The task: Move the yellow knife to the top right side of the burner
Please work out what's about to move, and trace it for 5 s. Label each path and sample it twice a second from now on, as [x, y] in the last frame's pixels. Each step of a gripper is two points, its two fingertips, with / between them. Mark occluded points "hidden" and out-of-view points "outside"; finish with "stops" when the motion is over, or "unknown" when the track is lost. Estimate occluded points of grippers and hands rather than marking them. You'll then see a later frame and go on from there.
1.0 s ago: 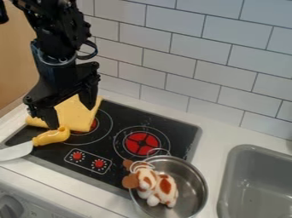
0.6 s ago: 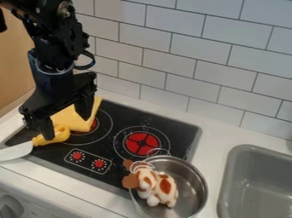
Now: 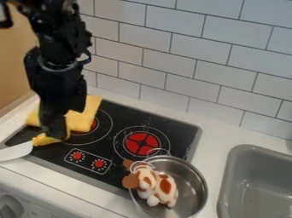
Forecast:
toy knife with yellow handle: [33, 144] [33, 144] [33, 144] [32, 144] [31, 142] [50, 134] [83, 124] [115, 115] [140, 112] [154, 120] [167, 127]
black robot gripper: [59, 139]/[77, 112] [62, 138]/[65, 112] [64, 149]/[62, 121] [64, 149]/[62, 129] [63, 144]/[62, 132] [81, 139]/[81, 127] [113, 132]/[113, 121] [144, 126]/[146, 115] [168, 127]/[171, 116] [181, 139]/[185, 127] [194, 151]/[198, 139]

